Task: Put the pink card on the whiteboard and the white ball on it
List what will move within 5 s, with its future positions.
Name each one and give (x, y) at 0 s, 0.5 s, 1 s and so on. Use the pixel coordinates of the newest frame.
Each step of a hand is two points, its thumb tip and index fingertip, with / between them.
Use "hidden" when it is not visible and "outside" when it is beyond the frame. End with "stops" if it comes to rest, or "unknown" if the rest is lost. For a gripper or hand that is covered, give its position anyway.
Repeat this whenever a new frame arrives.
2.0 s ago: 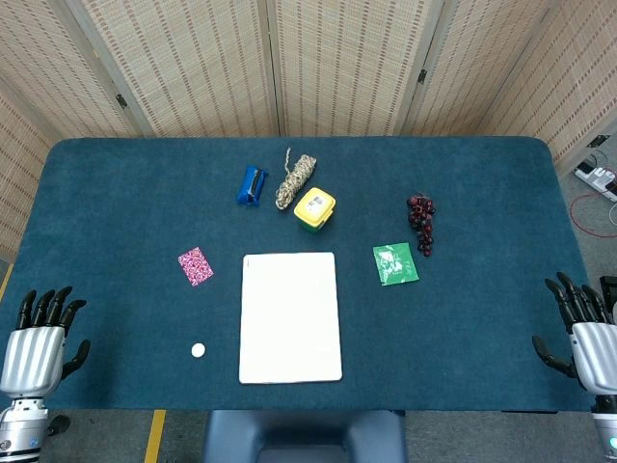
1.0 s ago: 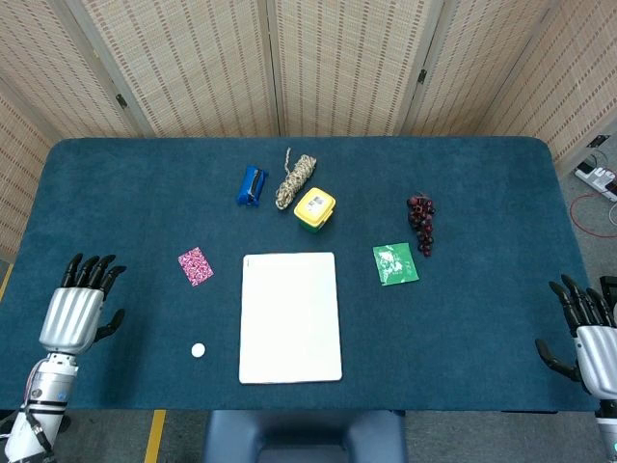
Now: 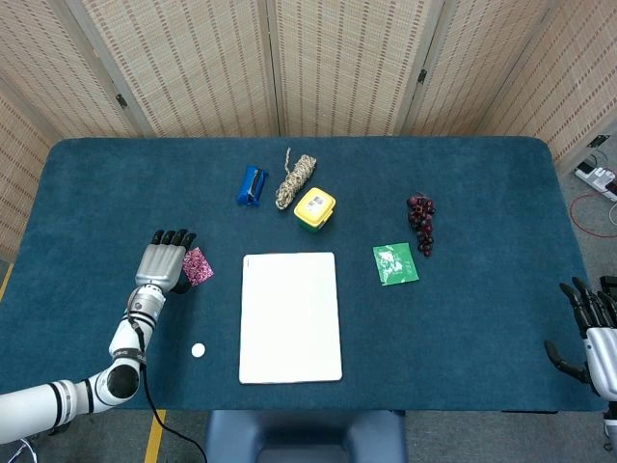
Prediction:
pink patterned card: (196, 266) (196, 266) (196, 266) (196, 266) (196, 265) (197, 265) (199, 266) (217, 264) (266, 285) (270, 291) (270, 291)
left robot hand: (191, 282)/(196, 234) (191, 286)/(197, 242) (192, 287)/(194, 245) (194, 287)/(195, 247) (196, 283)/(198, 246) (197, 283)/(197, 245) (198, 285)/(200, 246) (211, 286)/(220, 245) (258, 303)/(274, 263) (256, 309)/(275, 264) (231, 312)/(250, 277)
right robot hand: (547, 341)/(560, 284) (550, 342)/(564, 285) (553, 342)/(568, 285) (555, 344)/(571, 287) (556, 344)/(573, 287) (556, 344)/(573, 287) (556, 344)/(572, 287) (554, 343)/(571, 287) (556, 343)/(574, 287) (556, 340)/(573, 284) (549, 338)/(563, 281)

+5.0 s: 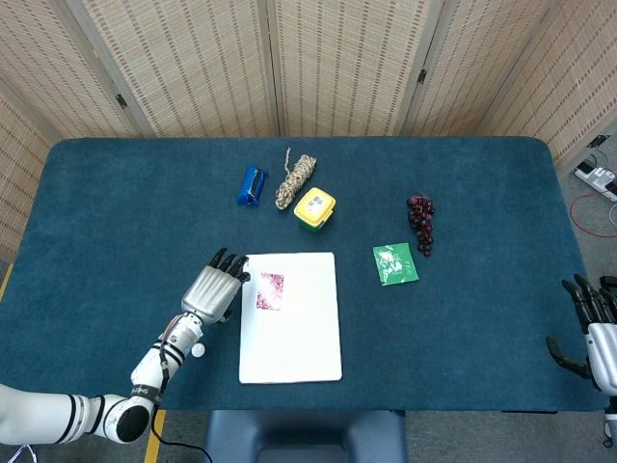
small white ball: (198, 350) (198, 350) (198, 350) (198, 350) (198, 350) (199, 349) (214, 328) (247, 301) (267, 291) (275, 289) (276, 292)
left robot hand: (231, 312)/(250, 277) (206, 335)/(227, 302) (196, 361)/(213, 331) (196, 361)/(211, 334) (196, 358)/(208, 337) (196, 357)/(207, 338) (211, 335)/(223, 315) (243, 309)/(254, 288) (264, 298)/(275, 279) (257, 291)/(267, 264) (221, 278)/(227, 235)
right robot hand: (549, 338)/(563, 281) (544, 338)/(557, 281) (538, 339)/(550, 282) (540, 341)/(553, 285) (540, 342)/(553, 285) (538, 341)/(551, 284) (540, 342)/(554, 284) (545, 343)/(559, 286) (549, 343)/(565, 286) (552, 342)/(567, 285) (554, 341)/(569, 283)

